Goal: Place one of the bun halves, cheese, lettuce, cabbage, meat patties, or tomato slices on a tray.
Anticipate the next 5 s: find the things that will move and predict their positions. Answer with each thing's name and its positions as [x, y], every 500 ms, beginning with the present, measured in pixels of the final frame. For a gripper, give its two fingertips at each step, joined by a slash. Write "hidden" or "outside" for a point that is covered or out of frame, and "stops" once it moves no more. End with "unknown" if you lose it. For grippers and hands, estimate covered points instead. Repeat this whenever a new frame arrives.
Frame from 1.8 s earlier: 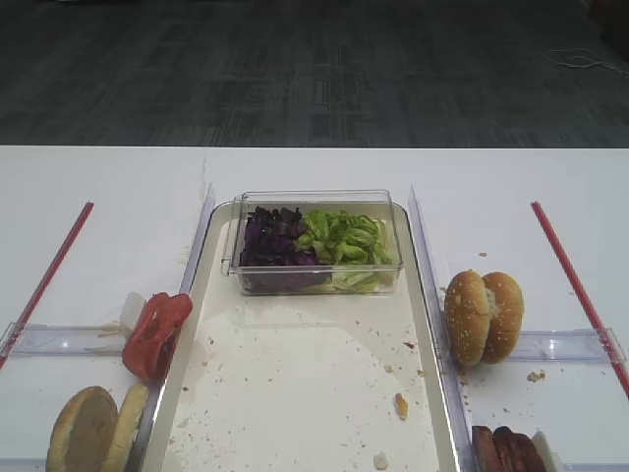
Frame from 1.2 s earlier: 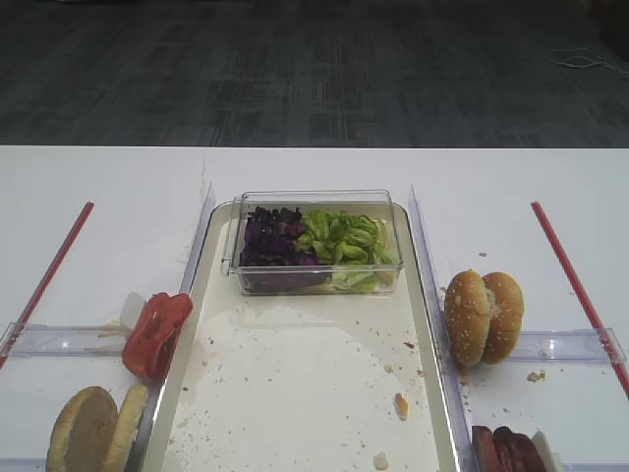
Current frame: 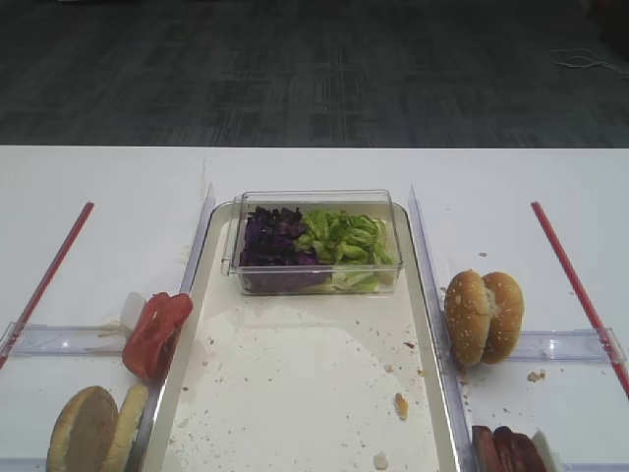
plain bun half: [123, 435] [123, 435] [123, 435] [123, 435] [123, 435] [123, 435] [123, 435] [120, 436] [114, 441] [107, 445] [100, 447]
robot's left gripper: outside outside outside outside outside [35, 414]/[126, 430] [94, 434]/[189, 448] [116, 450]/[199, 466] [107, 441]/[169, 456] [103, 445]/[127, 451] [106, 447]/[118, 450]

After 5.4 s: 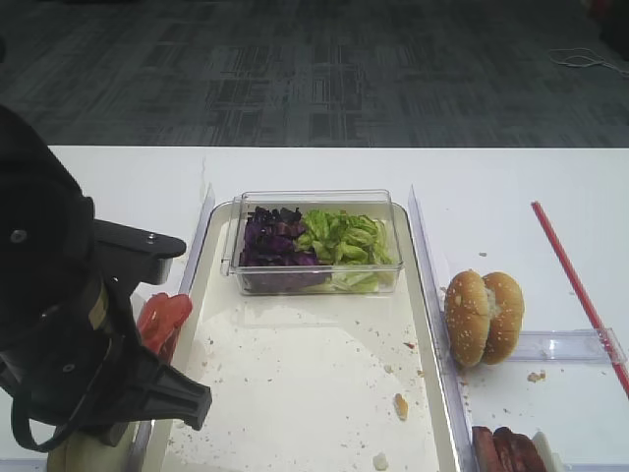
plain bun half: [91, 447] [97, 432] [120, 369] [66, 324] [117, 315] [185, 313] [252, 312] [299, 326] [306, 359] [311, 372] [316, 381]
robot's left gripper: [106, 431]/[118, 434] [105, 407]/[117, 410] [120, 349]/[132, 351] [67, 309]/[79, 310] [110, 303]/[120, 303] [237, 265]/[246, 263] [290, 266]/[298, 263] [294, 322]/[301, 319] [304, 363]/[310, 361] [282, 371]/[331, 356] [277, 368]/[336, 349]

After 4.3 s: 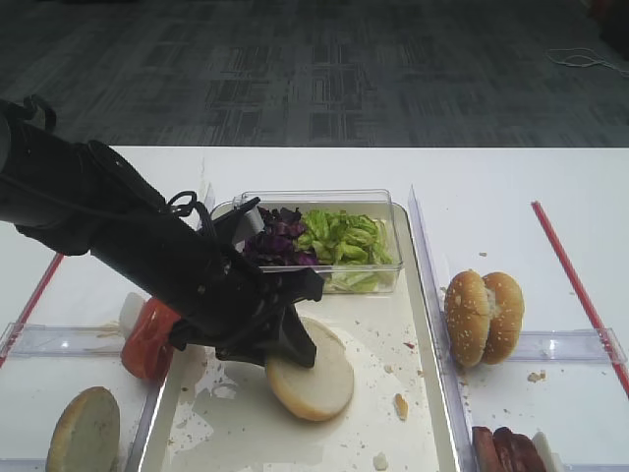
plain bun half: [310, 369] [315, 378] [318, 384] stops
robot's left gripper: [297, 367]/[315, 361] [277, 371]/[335, 353] [284, 330]/[343, 309] [291, 279]/[354, 252] [244, 307]/[310, 300] [149, 331]/[215, 349] [58, 327]/[122, 364] [44, 323]/[114, 352] outside/[19, 316] outside outside

